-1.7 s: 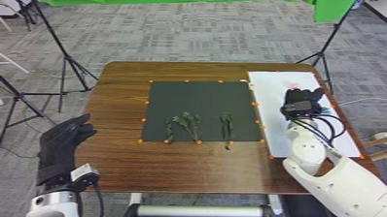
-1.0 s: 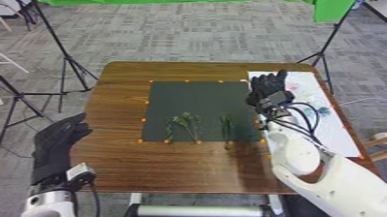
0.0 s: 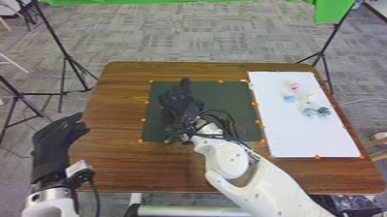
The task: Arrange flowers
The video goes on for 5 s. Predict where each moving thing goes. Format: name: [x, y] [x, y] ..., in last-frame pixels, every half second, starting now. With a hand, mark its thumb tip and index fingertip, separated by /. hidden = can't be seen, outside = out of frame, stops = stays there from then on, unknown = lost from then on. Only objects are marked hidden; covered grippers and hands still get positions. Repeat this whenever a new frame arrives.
left robot hand: [89, 130]/[82, 114] [98, 123]/[92, 108] [105, 119]/[99, 104] [107, 119]/[101, 104] [108, 119]/[103, 104] [106, 121]/[101, 105] [99, 125]/[93, 109] [93, 130]/[85, 114] [89, 137]/[82, 121] [91, 136]/[83, 120] [93, 136]/[86, 119]
right robot hand: [164, 118]/[162, 107] [160, 125]/[158, 117] [157, 131]/[155, 122] [155, 132]/[153, 122] [153, 134]/[151, 122] [150, 131]/[148, 117] [147, 120]/[144, 102] [148, 114]/[149, 91] [201, 103]/[205, 83] [252, 98]/[259, 79] [288, 102]/[296, 85]

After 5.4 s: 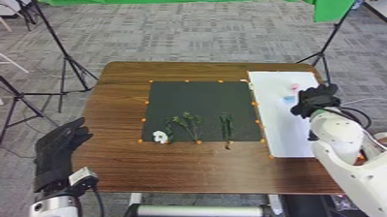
left robot hand: [92, 135]/[84, 119] [92, 134]/[84, 117] [92, 132]/[84, 116] [93, 130]/[84, 114] [93, 130]/[85, 114] [94, 130]/[85, 114] [94, 130]/[85, 113] [94, 128]/[86, 112] [96, 124]/[88, 107] [101, 119]/[94, 102] [103, 118]/[96, 101]
right robot hand: [293, 112]/[300, 95] [295, 115]/[301, 99] [298, 118]/[302, 102] [303, 115]/[306, 104] [306, 108]/[309, 98] [288, 101]/[291, 89] [245, 99]/[245, 88] [200, 100]/[197, 88] [184, 104]/[179, 93] [166, 117]/[163, 106] [167, 109]/[163, 99]

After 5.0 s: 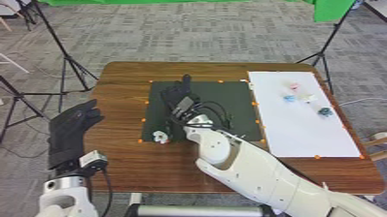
pale teal flower: hidden [170, 107] [167, 118] hidden [169, 116] stops
left robot hand: [103, 118]/[96, 101] [106, 116]/[99, 99] [107, 116]/[100, 99] [102, 118]/[96, 101] [93, 127]/[85, 110] [90, 132]/[82, 115] [93, 132]/[84, 115] stops
right robot hand: [167, 109]/[163, 99] [169, 108]/[166, 97] [168, 115]/[165, 99] [161, 116]/[156, 101] [192, 90]/[194, 71] [237, 86]/[243, 66] [279, 93]/[288, 75] [298, 104]/[307, 87] [307, 115]/[315, 99] [310, 116]/[318, 101] [312, 116]/[320, 101]

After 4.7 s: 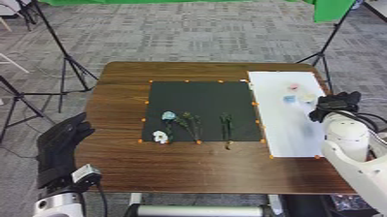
left robot hand: [94, 130]/[85, 114] [94, 130]/[85, 114] [95, 130]/[86, 113] [95, 129]/[87, 113] [96, 128]/[88, 112] [96, 128]/[88, 112] [96, 129]/[88, 112] [96, 129]/[88, 113] [96, 130]/[88, 114] [98, 128]/[91, 112] [102, 125]/[95, 109]
right robot hand: [311, 117]/[319, 101] [312, 116]/[321, 100] [309, 113]/[318, 98] [305, 110]/[314, 94] [301, 113]/[309, 98] [304, 114]/[310, 101] [289, 109]/[292, 97] [268, 103]/[268, 91] [247, 97]/[245, 86] [208, 98]/[205, 87] [185, 106]/[182, 94]

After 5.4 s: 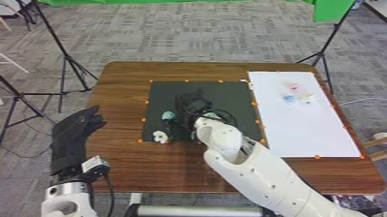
left robot hand: [106, 123]/[99, 107] [107, 122]/[100, 106] [108, 122]/[100, 106] [103, 127]/[96, 110] [102, 130]/[95, 113] stops
right robot hand: [180, 115]/[178, 105] [180, 117]/[177, 103] [182, 108]/[179, 93] [205, 95]/[205, 78] [237, 85]/[241, 68] [270, 87]/[277, 71] [282, 97]/[290, 83] [285, 101]/[291, 90] [279, 99]/[283, 90] [267, 94]/[270, 84] [250, 92]/[252, 82]

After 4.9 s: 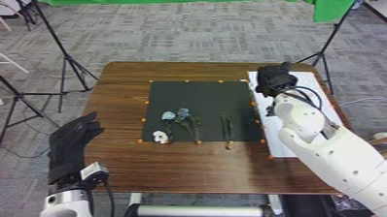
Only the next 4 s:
right robot hand: [258, 90]/[260, 80] [221, 100]/[221, 89] [203, 109]/[202, 97] [200, 113]/[198, 101] [195, 116]/[193, 103] [197, 113]/[195, 98] [209, 103]/[213, 87] [228, 94]/[236, 78] [274, 93]/[283, 77]

